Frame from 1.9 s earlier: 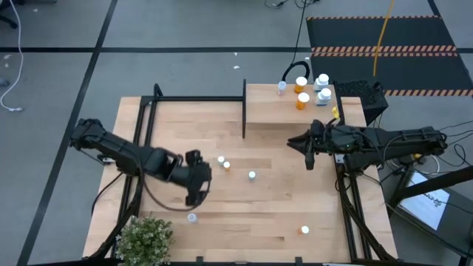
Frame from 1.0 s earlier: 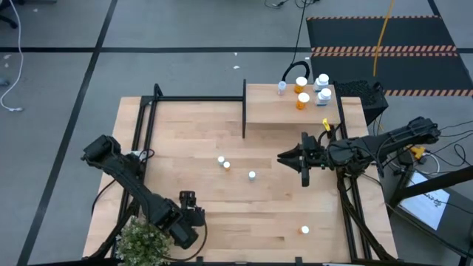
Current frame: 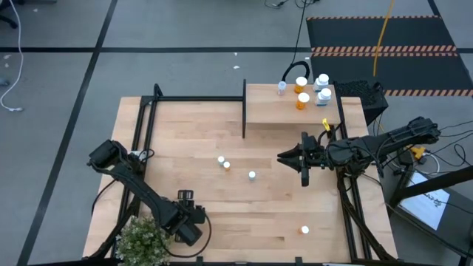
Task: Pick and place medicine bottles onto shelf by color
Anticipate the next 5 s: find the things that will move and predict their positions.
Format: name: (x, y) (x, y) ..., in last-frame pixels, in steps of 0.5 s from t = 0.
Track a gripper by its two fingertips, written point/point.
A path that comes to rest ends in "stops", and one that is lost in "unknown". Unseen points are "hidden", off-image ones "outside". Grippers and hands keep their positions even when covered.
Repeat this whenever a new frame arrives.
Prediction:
translucent pale pink bottle: hidden hidden hidden hidden hidden hidden (223, 176) (226, 176) (228, 175) (229, 169) (236, 156)
robot's left gripper: (191, 208)/(190, 218) (194, 210)/(193, 218) (195, 208)/(194, 217) (201, 199)/(200, 207) (210, 183)/(207, 190) (221, 176)/(216, 183) (227, 171)/(223, 177) (228, 171)/(223, 178) (228, 171)/(224, 179) (233, 164)/(230, 179) (230, 152)/(234, 168)
robot's right gripper: (278, 159)/(278, 156) (278, 159)/(278, 156) (278, 159)/(278, 156) (278, 161)/(278, 158) (266, 170)/(267, 167) (239, 183)/(240, 170) (229, 184)/(230, 169) (228, 182)/(228, 169) (228, 180)/(228, 172) (230, 172)/(231, 164) (236, 159)/(239, 151)

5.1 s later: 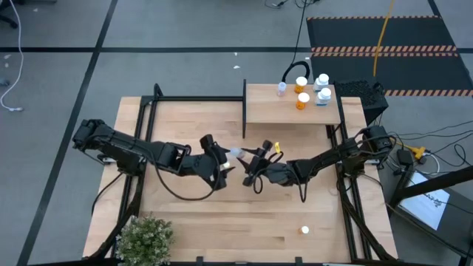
robot's left gripper: (230, 151)/(235, 167) (231, 143)/(237, 157) (232, 141)/(237, 154) (234, 144)/(236, 152) (236, 144)/(239, 156) (237, 146)/(239, 153) (238, 145)/(239, 153) (239, 141)/(240, 149) (239, 141)/(240, 148) (240, 142)/(241, 149) (241, 143)/(243, 152)
robot's right gripper: (237, 156)/(241, 149) (239, 153)/(244, 146) (239, 153)/(243, 146) (238, 153)/(243, 146) (238, 153)/(243, 146) (238, 153)/(243, 146) (241, 159)/(248, 146) (249, 162)/(255, 148) (245, 159)/(252, 145) (242, 152)/(247, 141) (242, 151)/(245, 144)

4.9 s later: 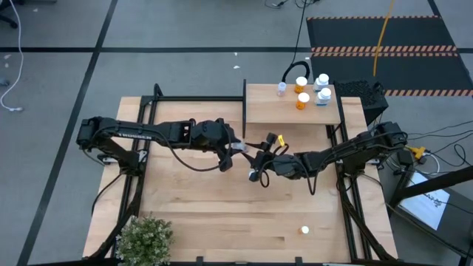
translucent pale pink bottle: (239, 147) (246, 145) (259, 139) (263, 136) (260, 139) (257, 141) (257, 141) (256, 141) (255, 143) (254, 147) (253, 149)
robot's left gripper: (240, 142)/(242, 151) (237, 129)/(240, 145) (240, 125)/(244, 140) (254, 134)/(257, 149) (256, 137)/(257, 152) (256, 136)/(257, 148) (260, 135)/(261, 148) (260, 136)/(261, 145) (259, 140)/(258, 149) (256, 144)/(255, 153) (256, 146)/(254, 155)
robot's right gripper: (242, 151)/(245, 144) (247, 150)/(251, 142) (259, 145)/(263, 137) (261, 143)/(264, 135) (258, 146)/(261, 138) (257, 146)/(261, 138) (257, 145)/(261, 136) (257, 145)/(261, 137) (264, 154)/(269, 142) (257, 151)/(261, 137) (251, 153)/(253, 141)

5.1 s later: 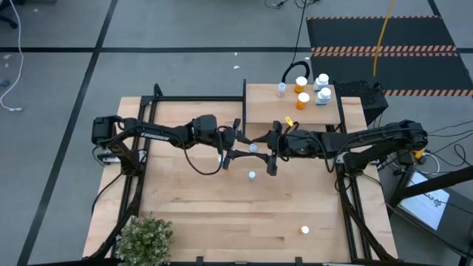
translucent pale pink bottle: (253, 149) (253, 149) (253, 149) (253, 148) (261, 134) (273, 111) (279, 101) stops
robot's left gripper: (256, 147)/(254, 155) (256, 146)/(254, 155) (256, 146)/(254, 155) (256, 144)/(254, 155) (243, 132)/(243, 148) (238, 130)/(238, 146) stops
robot's right gripper: (250, 152)/(252, 141) (250, 150)/(251, 140) (250, 150)/(252, 141) (250, 150)/(252, 142) (257, 139)/(259, 131) (272, 105)/(276, 98) (279, 99)/(282, 92) stops

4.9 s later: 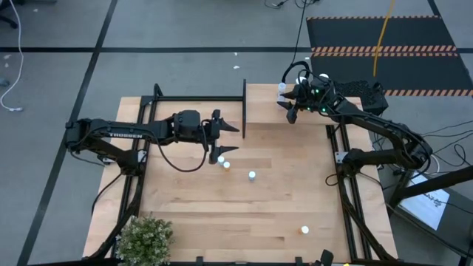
robot's right gripper: (277, 101)/(280, 95) (277, 101)/(280, 95) (277, 101)/(280, 95) (279, 99)/(284, 91) (293, 103)/(300, 95) (294, 106)/(300, 96) (297, 107)/(301, 97) (300, 107)/(305, 95) (298, 108)/(303, 98) stops

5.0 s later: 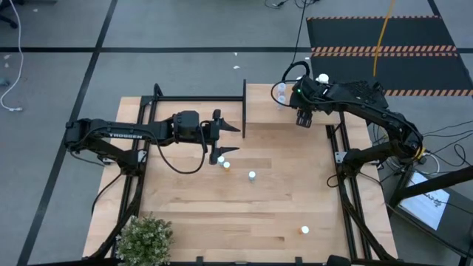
robot's right gripper: (300, 110)/(303, 100) (299, 109)/(303, 100) (293, 107)/(299, 100) (293, 102)/(301, 97) (300, 99)/(308, 96) (299, 99)/(307, 97) (296, 100)/(304, 97) (295, 100)/(305, 98) (294, 105)/(305, 102) (291, 115)/(299, 110) (291, 111)/(292, 110)

